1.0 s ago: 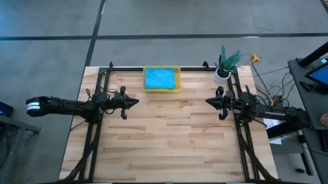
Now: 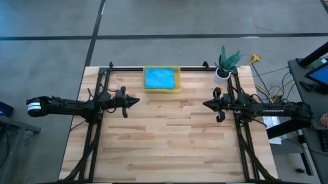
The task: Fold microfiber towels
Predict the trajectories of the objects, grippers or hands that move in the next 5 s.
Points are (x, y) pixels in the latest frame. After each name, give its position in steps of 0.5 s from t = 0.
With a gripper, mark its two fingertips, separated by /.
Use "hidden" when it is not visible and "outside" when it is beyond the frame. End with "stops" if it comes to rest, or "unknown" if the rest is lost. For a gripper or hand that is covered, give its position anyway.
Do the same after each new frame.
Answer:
robot's left gripper: (140, 100)/(140, 100) (141, 101)/(141, 101) (139, 103)/(139, 103) (133, 105)/(133, 105) (131, 102)/(131, 102) (131, 107)/(131, 107) stops
robot's right gripper: (202, 103)/(202, 103) (202, 103)/(202, 103) (206, 102)/(206, 102) (205, 106)/(205, 106) (207, 108)/(207, 108) stops

